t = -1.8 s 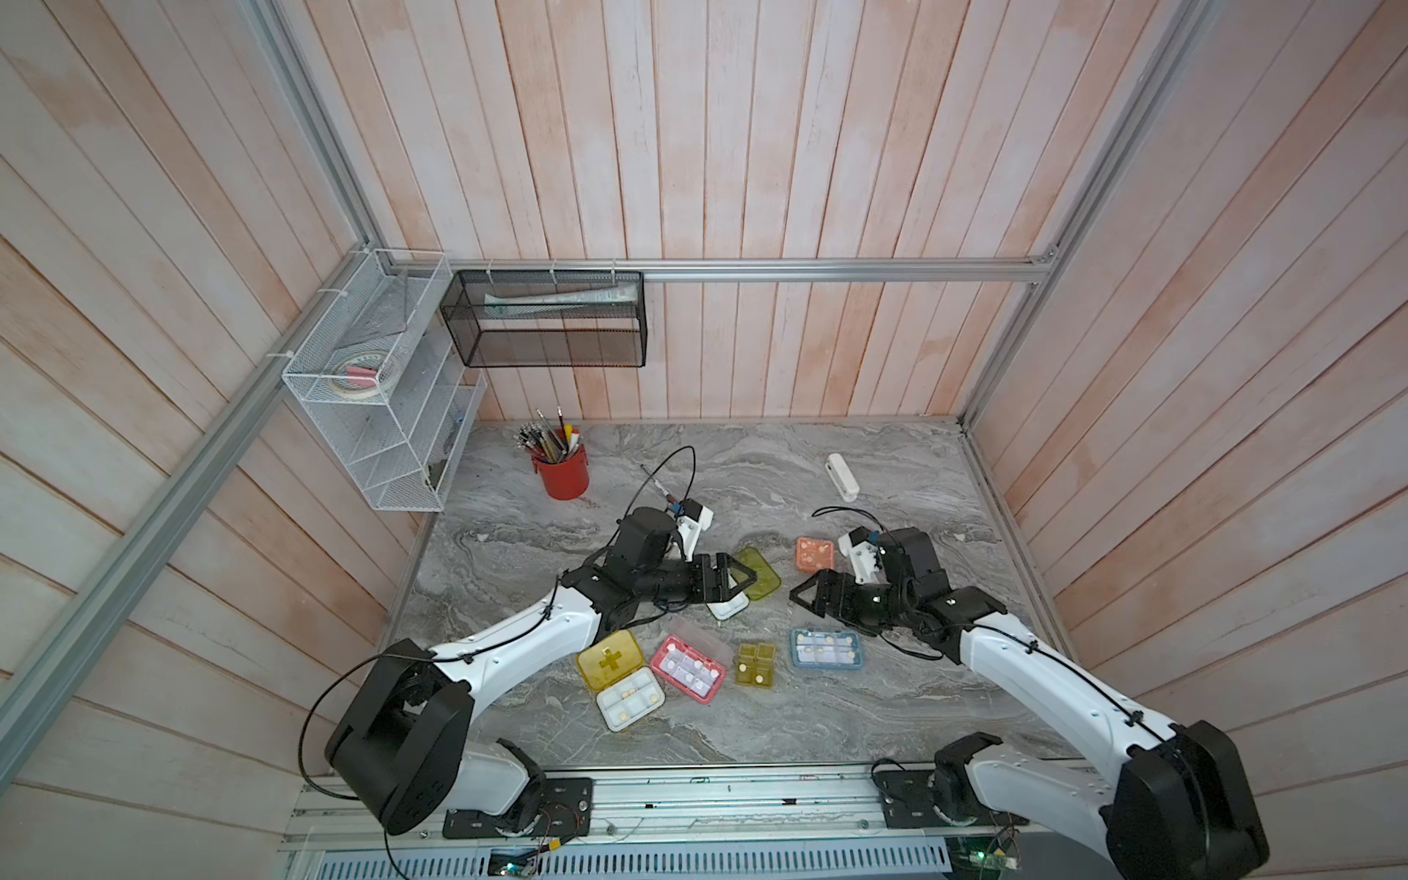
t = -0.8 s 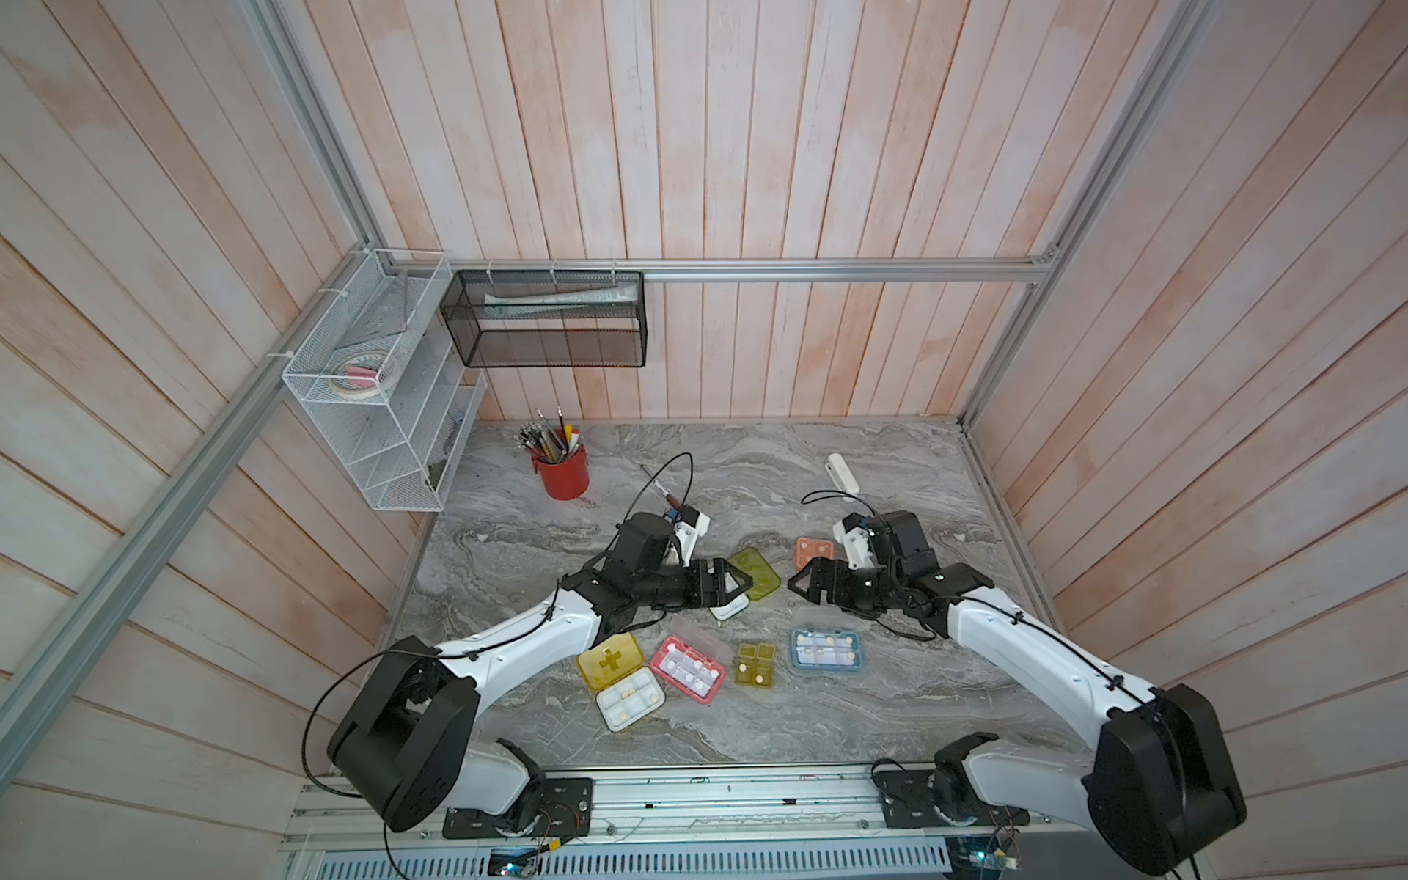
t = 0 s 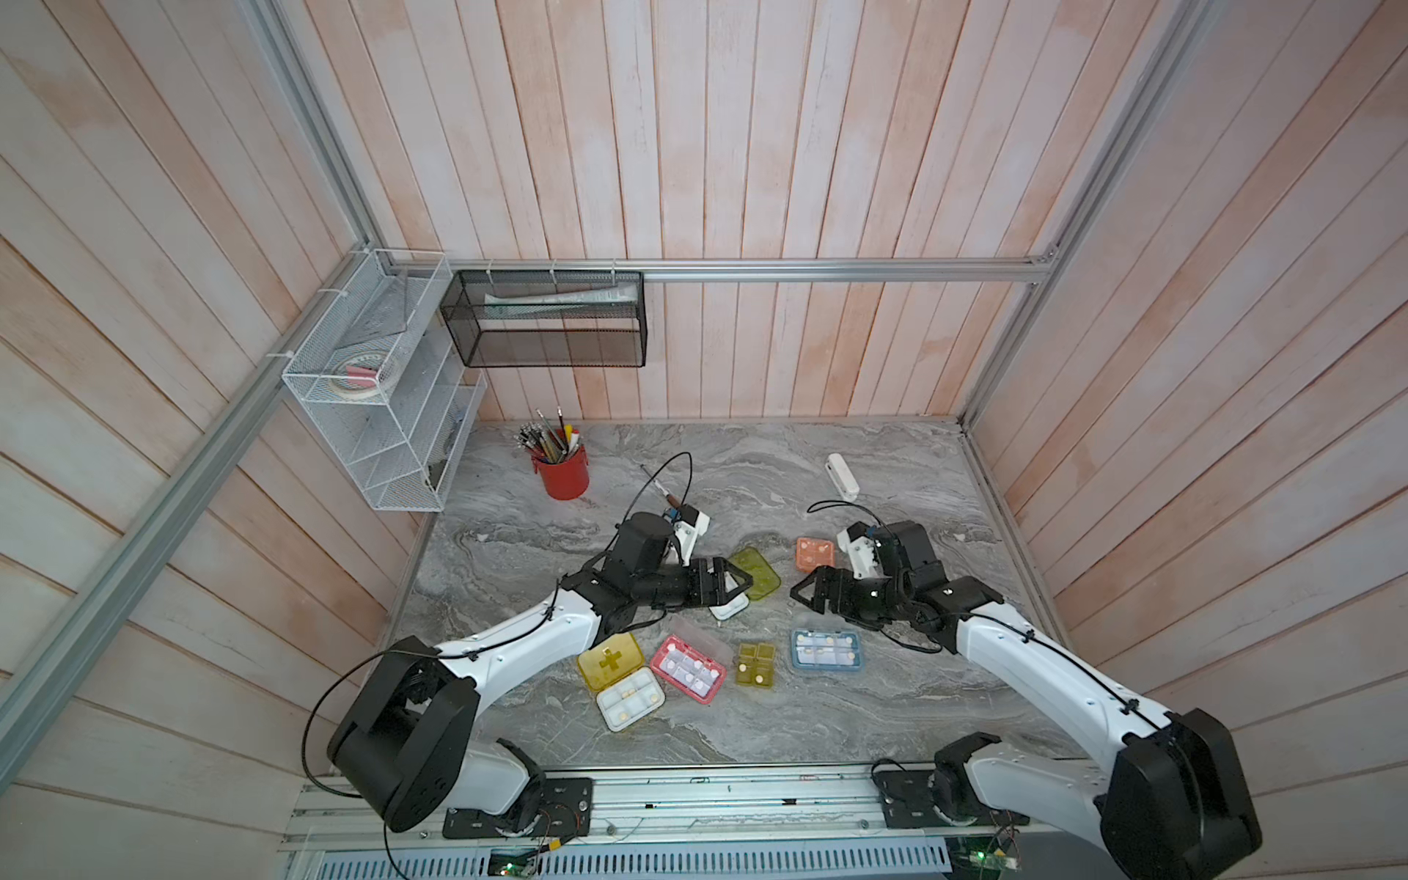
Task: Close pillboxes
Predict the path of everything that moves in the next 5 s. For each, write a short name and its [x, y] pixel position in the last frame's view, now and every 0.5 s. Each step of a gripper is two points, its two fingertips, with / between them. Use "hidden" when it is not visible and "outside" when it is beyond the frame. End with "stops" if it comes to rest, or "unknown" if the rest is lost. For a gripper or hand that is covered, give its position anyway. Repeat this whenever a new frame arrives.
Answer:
robot's left gripper: [720, 585]/[751, 581] [716, 589]/[747, 585] [717, 587]/[747, 583] [724, 592]/[753, 586] [748, 613]/[777, 609] [772, 620]/[800, 619] [809, 632]/[827, 632] [808, 624]/[828, 626] [790, 631]/[812, 634] [787, 636]/[809, 639] [785, 642]/[803, 645]
robot's right gripper: [793, 593]/[829, 606] [792, 587]/[828, 600] [791, 587]/[827, 600] [792, 602]/[828, 616] [794, 607]/[830, 621] [812, 624]/[851, 637] [833, 628]/[875, 645] [829, 629]/[870, 646] [824, 631]/[861, 647] [819, 631]/[851, 645] [824, 635]/[836, 641]

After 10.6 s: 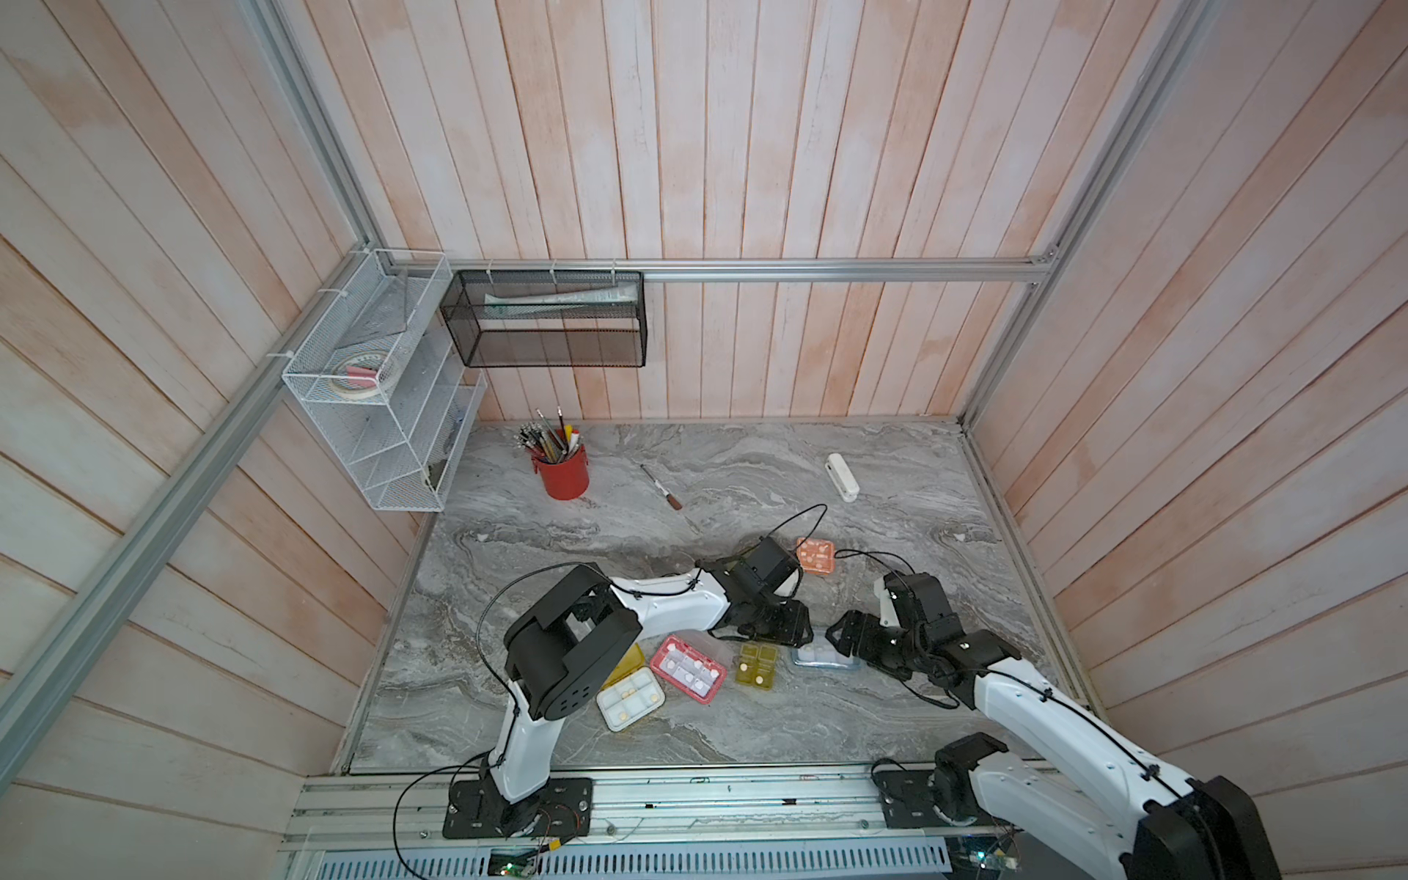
robot's left gripper: [788, 635]/[812, 639] [792, 635]/[816, 639] [790, 640]/[813, 644] [790, 641]/[812, 644] [789, 641]/[811, 645] [789, 641]/[810, 645] [788, 641]/[806, 643] [791, 636]/[816, 640] [781, 592]/[807, 594] [758, 573]/[784, 574] [743, 581]/[769, 582]
robot's right gripper: [829, 634]/[863, 651] [827, 649]/[860, 667] [828, 653]/[855, 669] [831, 651]/[857, 666] [834, 645]/[862, 660] [835, 642]/[855, 653] [836, 639]/[855, 649] [838, 636]/[864, 649] [811, 643]/[836, 652] [795, 645]/[821, 654] [790, 640]/[815, 649]

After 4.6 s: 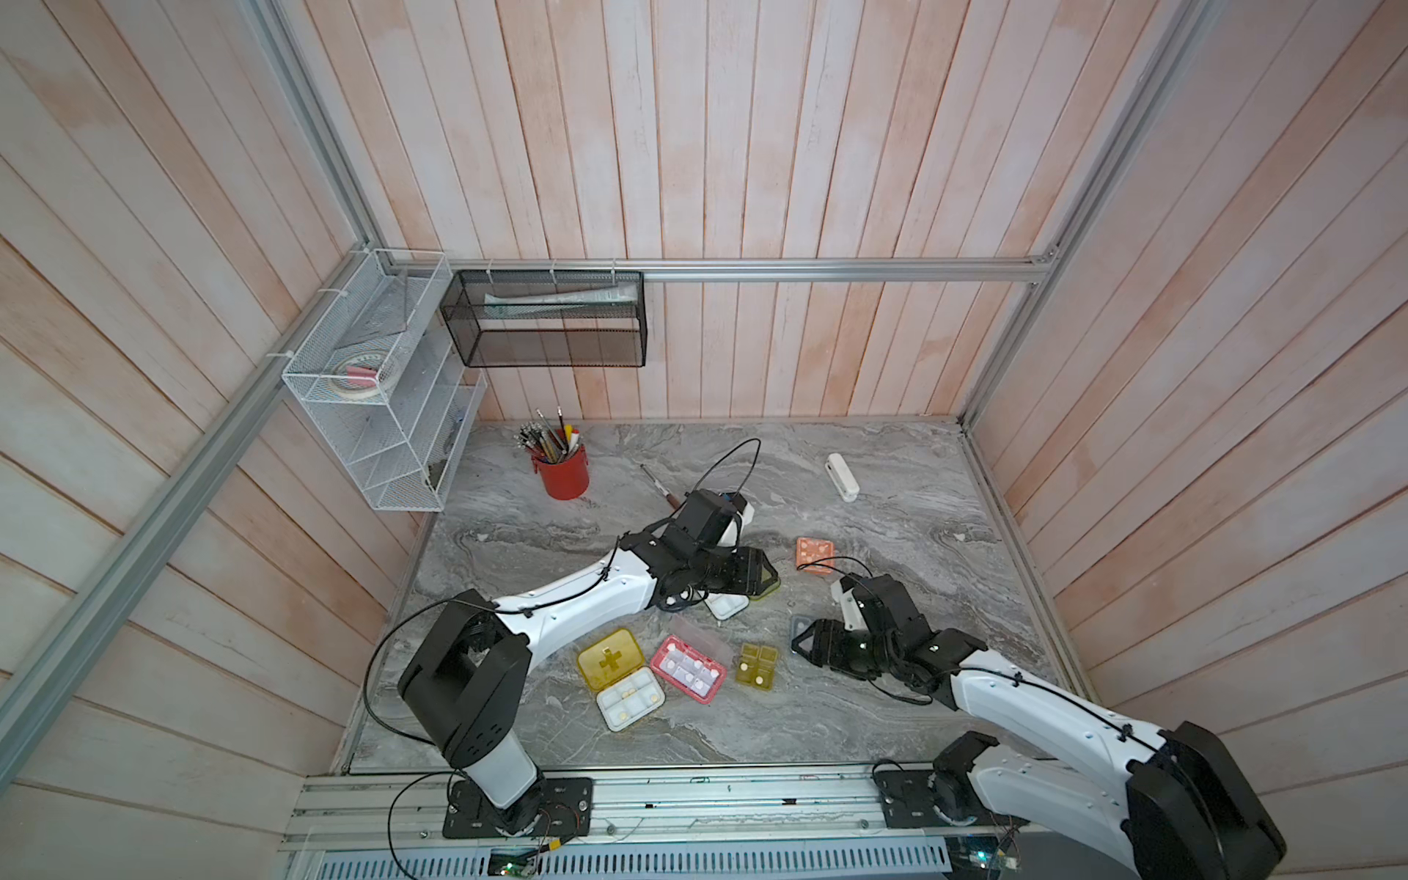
robot's left gripper: [751, 577]/[777, 578] [743, 582]/[769, 582] [741, 582]/[767, 583] [737, 588]/[763, 588] [733, 587]/[758, 587] [731, 587]/[757, 587] [731, 586]/[756, 586] [721, 591]/[746, 591] stops
robot's right gripper: [794, 644]/[819, 653] [782, 640]/[807, 647] [782, 652]/[808, 658] [796, 646]/[822, 655] [804, 642]/[831, 652] [803, 641]/[830, 650] [768, 638]/[792, 641] [758, 641]/[782, 643] [741, 681]/[765, 680] [730, 685]/[756, 685] [722, 680]/[749, 680]

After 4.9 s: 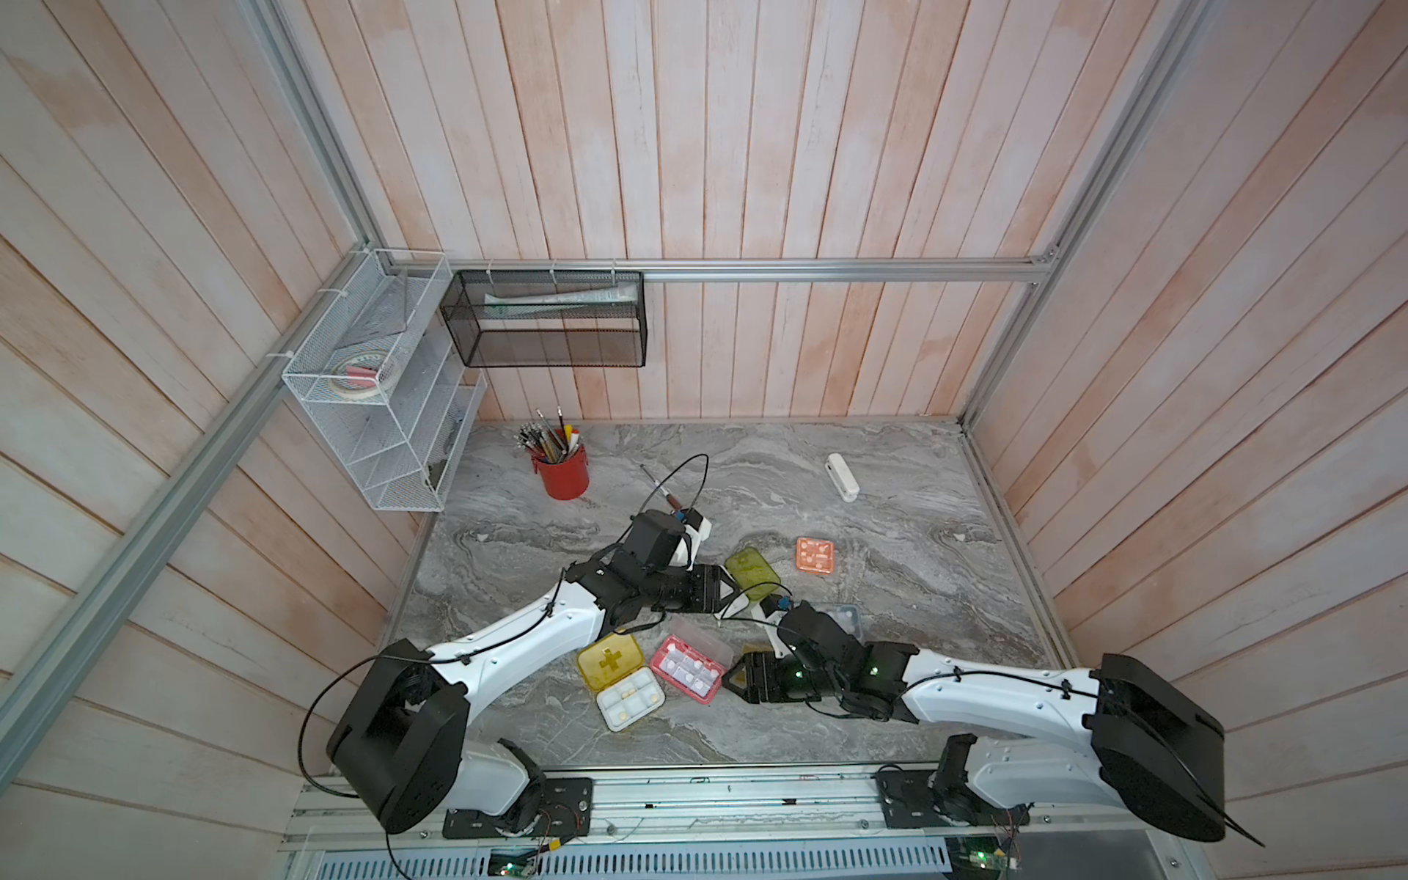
small yellow translucent pillbox: [755, 664] [755, 664] [756, 664] [763, 666] [774, 667] [785, 665] stops
robot's left gripper: [715, 592]/[739, 592] [714, 592]/[738, 592] [713, 594]/[738, 594] [712, 596]/[737, 596] [712, 596]/[737, 596] [712, 596]/[737, 596] [712, 596]/[737, 596] [724, 598]/[748, 597] [758, 592]/[782, 593] [766, 596]/[790, 597] [780, 605]/[803, 605]
robot's right gripper: [724, 680]/[750, 680] [724, 678]/[751, 679] [726, 680]/[753, 681] [736, 680]/[765, 682] [746, 677]/[777, 679] [767, 657]/[799, 662] [772, 639]/[802, 646] [792, 622]/[820, 632] [802, 654]/[829, 663] [793, 670]/[820, 678] [796, 689]/[819, 697]

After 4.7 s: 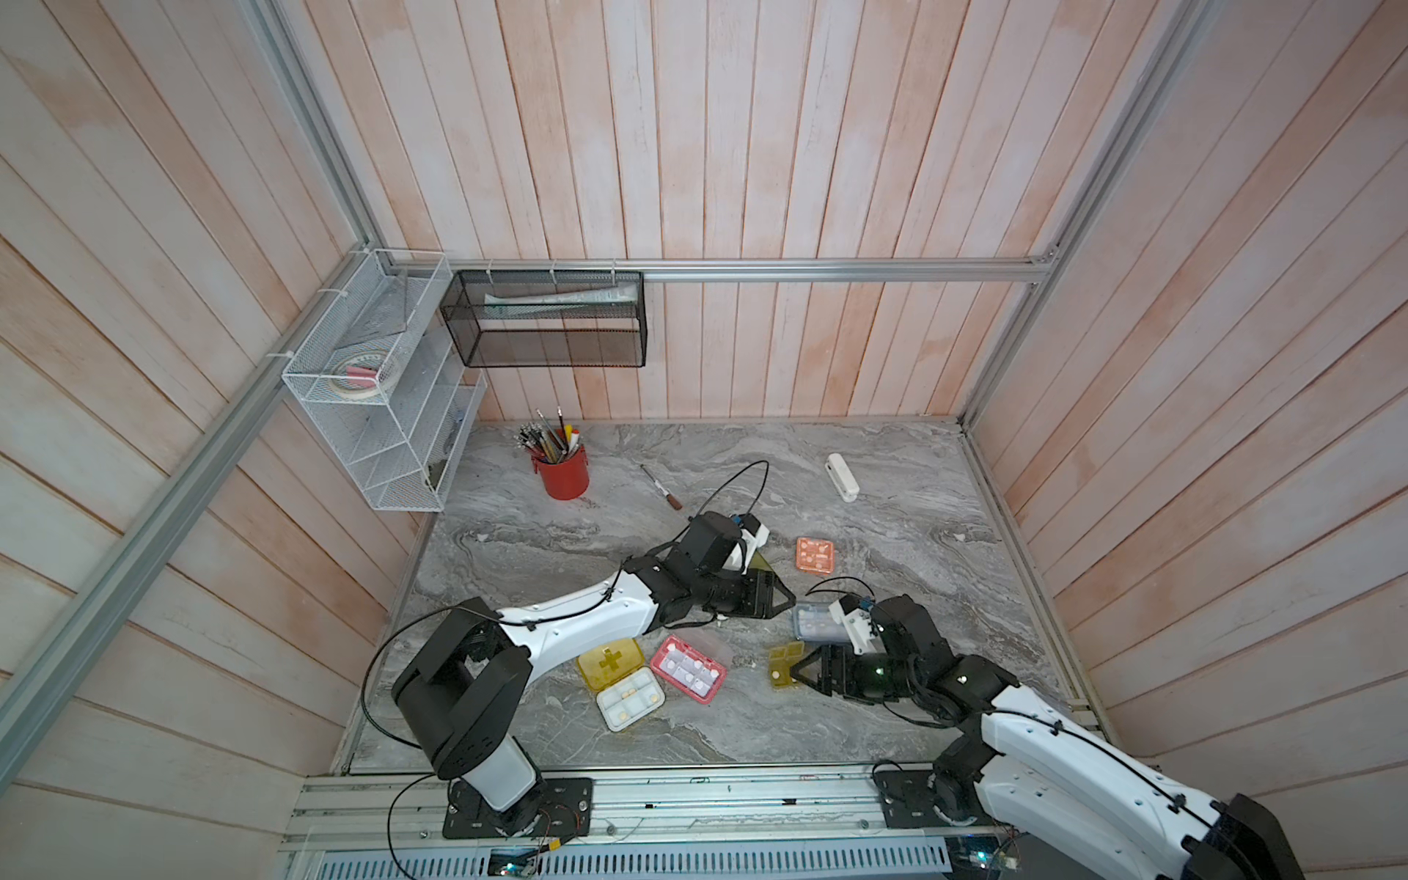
robot's left gripper: [771, 601]/[795, 602] [783, 606]/[806, 607] [796, 619]/[814, 619] [801, 623]/[812, 623] [781, 632]/[787, 633] [769, 636]/[773, 637] [772, 635]/[776, 636] [777, 641]/[778, 641] [781, 649]/[782, 649] [783, 648]/[784, 648] [777, 633]/[778, 633]
robot's right gripper: [793, 672]/[818, 679] [796, 693]/[818, 701] [794, 702]/[814, 710] [803, 711]/[811, 715] [801, 709]/[808, 712] stops

